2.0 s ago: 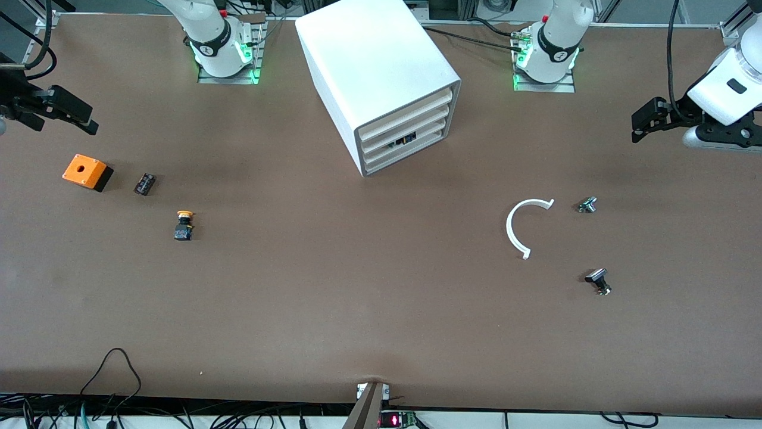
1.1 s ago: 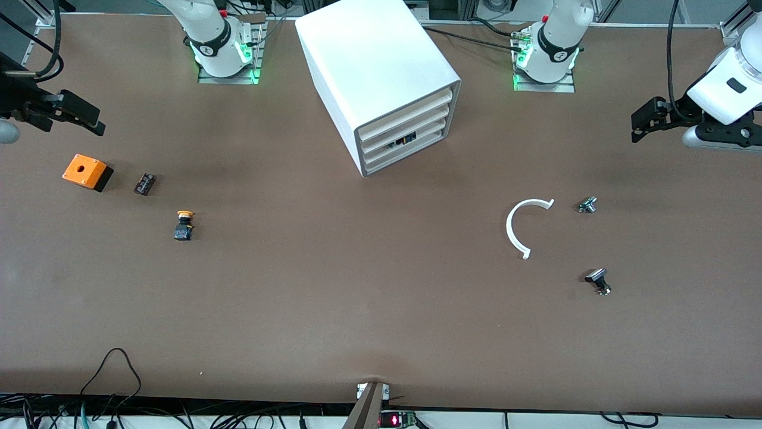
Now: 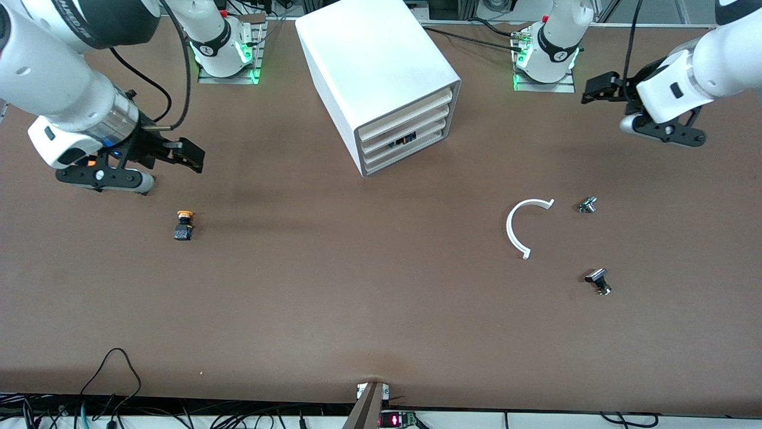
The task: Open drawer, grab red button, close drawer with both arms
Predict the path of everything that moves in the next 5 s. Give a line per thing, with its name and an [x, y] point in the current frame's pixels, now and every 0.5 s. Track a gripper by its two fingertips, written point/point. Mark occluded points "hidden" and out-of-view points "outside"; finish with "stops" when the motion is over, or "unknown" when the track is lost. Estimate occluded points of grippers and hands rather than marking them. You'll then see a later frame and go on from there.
white drawer: [388, 95] [388, 95] [388, 95] [388, 95] [388, 95] [388, 95] [388, 95] [394, 108] [403, 127] [412, 142] [413, 143]
robot's left gripper: [583, 100]/[623, 110] [529, 110]/[551, 129] [483, 129]/[492, 150] [458, 137]/[459, 154] [435, 124]/[437, 140] [428, 118]/[429, 128] [425, 118]/[425, 121] [430, 127]/[430, 130] [439, 146]/[440, 148] [450, 165]/[451, 169] [473, 176]/[476, 187]
robot's right gripper: [154, 165]/[199, 169] [190, 179]/[232, 184] [216, 187]/[256, 194] [235, 185]/[275, 193] [249, 181]/[288, 189] [258, 178]/[298, 186] [259, 178]/[298, 186] [272, 172]/[311, 181] [297, 168]/[334, 182] [341, 170]/[374, 191] [380, 173]/[408, 196]

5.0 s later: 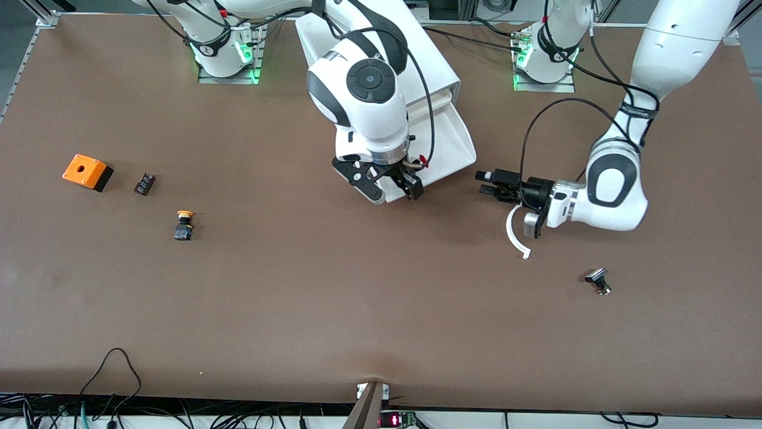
white drawer: [413, 143] [413, 143] [413, 143] [413, 143] [413, 143] [413, 143] [413, 143] [411, 140] [404, 127] [396, 114] [392, 105]
red push button: [411, 168] [411, 168] [411, 168] [411, 168] [408, 169] [388, 177] [292, 214] [236, 235] [226, 237] [217, 240] [217, 240]
robot's left gripper: [475, 176]/[479, 188] [494, 172]/[512, 180] [530, 163]/[560, 170] [557, 168]/[593, 168] [575, 156]/[613, 153] [552, 181]/[588, 171] [487, 192]/[519, 182] [453, 198]/[483, 186] [430, 177]/[461, 166] [415, 159]/[446, 150] [411, 150]/[442, 142]
robot's right gripper: [382, 173]/[409, 196] [394, 167]/[419, 190] [398, 164]/[421, 186] [403, 165]/[413, 174] [405, 165]/[416, 175] [364, 182]/[380, 187] [271, 224]/[288, 224] [216, 246]/[231, 244] [204, 244]/[217, 243] [201, 246]/[224, 244] [170, 241]/[206, 236]

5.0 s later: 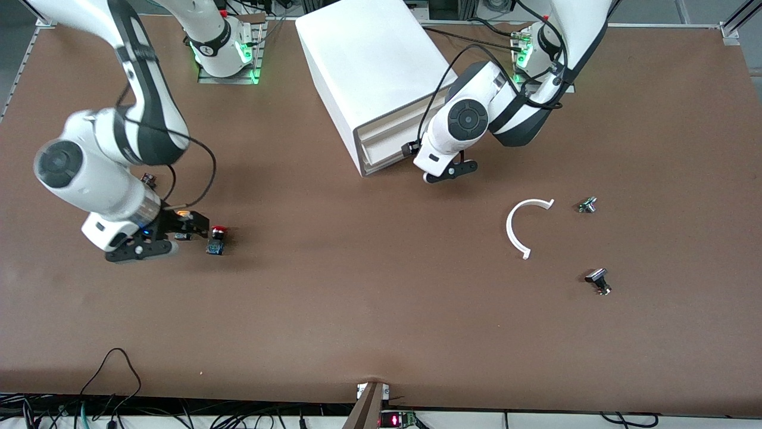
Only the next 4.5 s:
robot's left gripper: [411, 150]/[442, 141] [407, 144]/[438, 136] [404, 143]/[435, 134] [405, 150]/[434, 140] [438, 166]/[471, 151] [495, 169]/[534, 153] [563, 165]/[607, 153] [611, 172]/[660, 172] [632, 140]/[681, 139] [637, 143]/[687, 146]
robot's right gripper: [166, 240]/[203, 234] [124, 204]/[168, 197] [88, 173]/[135, 168] [75, 149]/[122, 149] [68, 145]/[116, 147] [67, 144]/[114, 147] [71, 143]/[119, 145] [73, 143]/[121, 144] [66, 142]/[115, 143] [65, 142]/[114, 143]

